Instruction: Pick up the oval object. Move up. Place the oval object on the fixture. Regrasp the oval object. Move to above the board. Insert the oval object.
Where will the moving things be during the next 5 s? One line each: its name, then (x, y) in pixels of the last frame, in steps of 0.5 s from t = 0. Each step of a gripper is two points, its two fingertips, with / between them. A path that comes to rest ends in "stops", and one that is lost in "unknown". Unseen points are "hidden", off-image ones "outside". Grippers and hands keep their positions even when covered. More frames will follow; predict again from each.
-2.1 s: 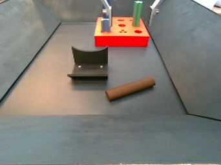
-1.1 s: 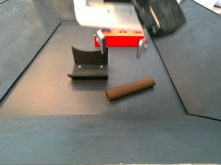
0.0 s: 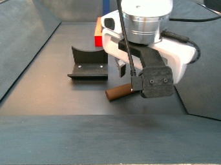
brown oval peg: (131, 89) (131, 89) (131, 89) (131, 91) (132, 93) (132, 95) (133, 90) (134, 80) (137, 66) (141, 49) (128, 30)
gripper: (123, 76)/(147, 89) (125, 79)/(145, 95) (126, 83)/(142, 100) (126, 84)/(140, 102) (130, 89)/(137, 97) (131, 91)/(138, 99) (131, 87)/(138, 96) (132, 77)/(141, 86) (134, 64)/(143, 73) (137, 48)/(147, 57) (125, 29)/(136, 35)

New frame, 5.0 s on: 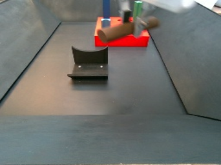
brown oval peg: (128, 30) (114, 23) (101, 16) (90, 15) (88, 16) (89, 21) (90, 37) (90, 50) (89, 53) stops
gripper: (125, 29)/(136, 35) (107, 18)/(119, 21) (96, 16)/(109, 18) (85, 17)/(98, 18) (81, 15)/(95, 17) (81, 14)/(95, 15) (83, 30)/(96, 30) (84, 50)/(95, 50) (84, 54)/(94, 53) (74, 46)/(100, 46) (71, 27)/(99, 28)

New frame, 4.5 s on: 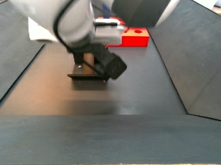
gripper: (74, 46)/(100, 46) (71, 27)/(99, 28) (84, 26)/(112, 26) (99, 26)/(127, 27) (112, 34)/(136, 37) (114, 35)/(135, 39) (116, 36)/(132, 40) (117, 39)/(129, 39) (120, 41)/(125, 34) (124, 43)/(124, 33) (124, 43)/(125, 33)

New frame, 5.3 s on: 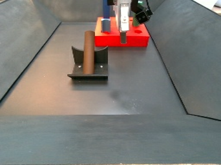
brown oval peg: (89, 53) (89, 53) (89, 53) (89, 53) (87, 47) (83, 32) (79, 12) (92, 6) (103, 1) hidden hidden
gripper: (124, 43)/(126, 32) (115, 42)/(116, 32) (105, 42)/(104, 32) (97, 42)/(94, 32) (91, 40)/(89, 36) (88, 23)/(86, 17) outside outside outside outside outside

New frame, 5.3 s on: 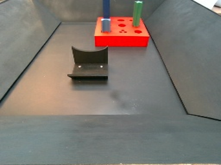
brown oval peg: hidden hidden hidden hidden hidden hidden hidden (118, 1) (118, 2) (120, 5) (122, 6)

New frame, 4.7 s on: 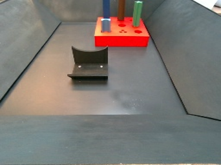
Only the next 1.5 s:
brown oval peg: (122, 6) (122, 6) (122, 8) (122, 12)
gripper: outside outside outside/(123, 1) (123, 4)/(123, 6)

